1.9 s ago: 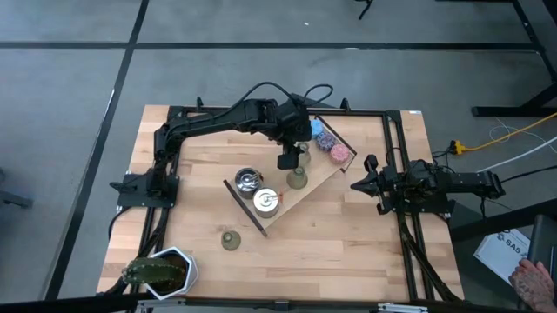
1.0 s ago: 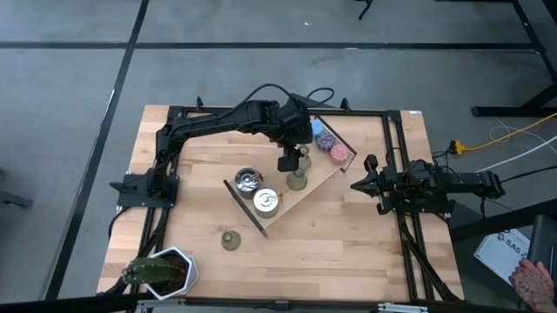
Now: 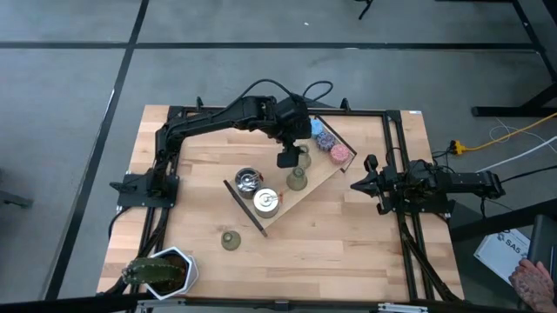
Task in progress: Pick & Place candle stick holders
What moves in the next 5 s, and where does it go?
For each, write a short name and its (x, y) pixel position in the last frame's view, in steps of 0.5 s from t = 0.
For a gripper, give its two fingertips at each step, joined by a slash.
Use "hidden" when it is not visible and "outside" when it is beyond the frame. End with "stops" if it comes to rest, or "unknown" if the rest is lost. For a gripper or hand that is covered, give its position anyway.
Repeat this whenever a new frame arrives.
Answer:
robot's left gripper: (305, 138)/(304, 152) (294, 138)/(292, 151) (289, 153)/(287, 162) (293, 160)/(292, 162) (298, 171)/(298, 171) (302, 174)/(302, 174) (302, 173)/(302, 174) (301, 172)/(301, 172) (301, 171)/(301, 171) (303, 169)/(303, 169) (299, 171)/(299, 171)

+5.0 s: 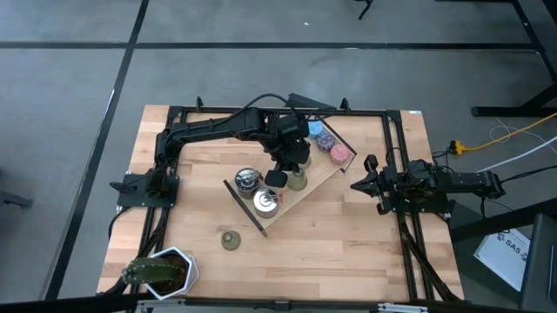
robot's left gripper: (299, 171)/(299, 171) (299, 170)/(299, 170) (303, 167)/(303, 167) (304, 167)/(304, 167) (302, 161)/(302, 161) (288, 154)/(288, 154) (280, 153)/(280, 153) (277, 152)/(276, 152) (257, 154)/(257, 154) (234, 160)/(234, 160) (227, 191)/(227, 191)

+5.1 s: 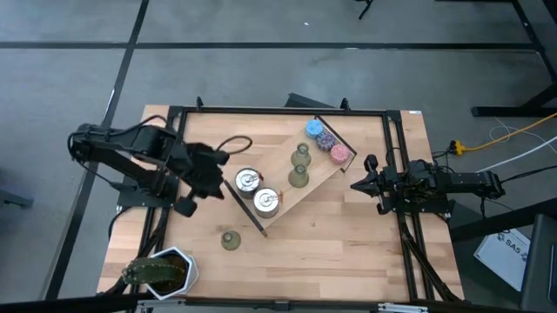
robot's left gripper: (225, 198)/(225, 198) (219, 212)/(216, 216) (206, 211)/(199, 219) (210, 225)/(200, 235) (213, 230)/(203, 239) (222, 230)/(210, 243) (227, 229)/(215, 243) (232, 229)/(221, 243) stops

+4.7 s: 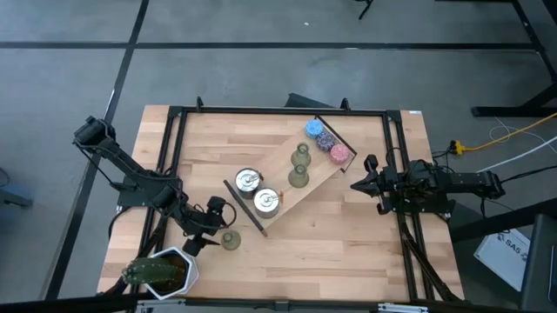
green glass candlestick holder: (231, 240) (231, 240) (231, 240) (231, 240) (231, 240) (230, 241) (228, 242) (221, 243) (212, 236) (209, 226) (215, 203)
robot's left gripper: (230, 229)/(221, 245) (233, 228)/(225, 244) (237, 233)/(228, 249) (237, 234)/(229, 250) (236, 235)/(230, 248) (236, 237)/(231, 247) (236, 237)/(231, 248) (227, 239)/(221, 249) (217, 231)/(210, 241) (214, 220)/(207, 231) (219, 195)/(213, 207)

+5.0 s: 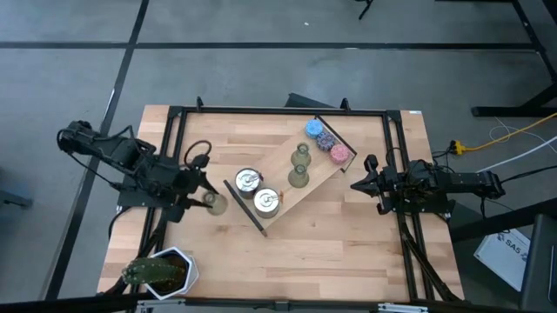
green glass candlestick holder: (215, 203) (222, 183) (229, 163) (236, 143) (254, 141) (268, 146) (275, 158) (278, 163) stops
robot's left gripper: (219, 195)/(213, 207) (220, 174)/(216, 186) (224, 153)/(222, 164) (240, 132)/(239, 143) (263, 123)/(262, 133) (274, 135)/(271, 145) (282, 149)/(277, 158) (286, 153)/(282, 163) stops

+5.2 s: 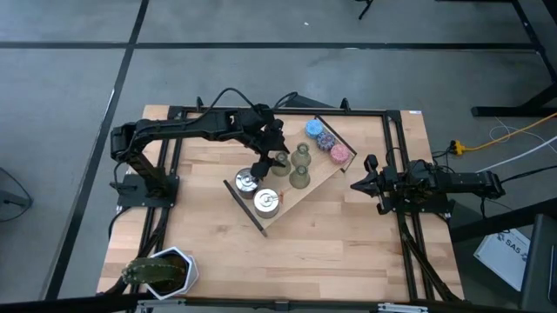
robot's left gripper: (290, 153)/(286, 165) (290, 151)/(285, 166) (280, 139)/(277, 155) (274, 148)/(272, 155) (276, 158)/(275, 160) (277, 159)/(277, 159) (280, 158)/(280, 158) (272, 155)/(272, 155) (263, 158)/(263, 158) (245, 164)/(245, 165) (222, 177)/(222, 177)

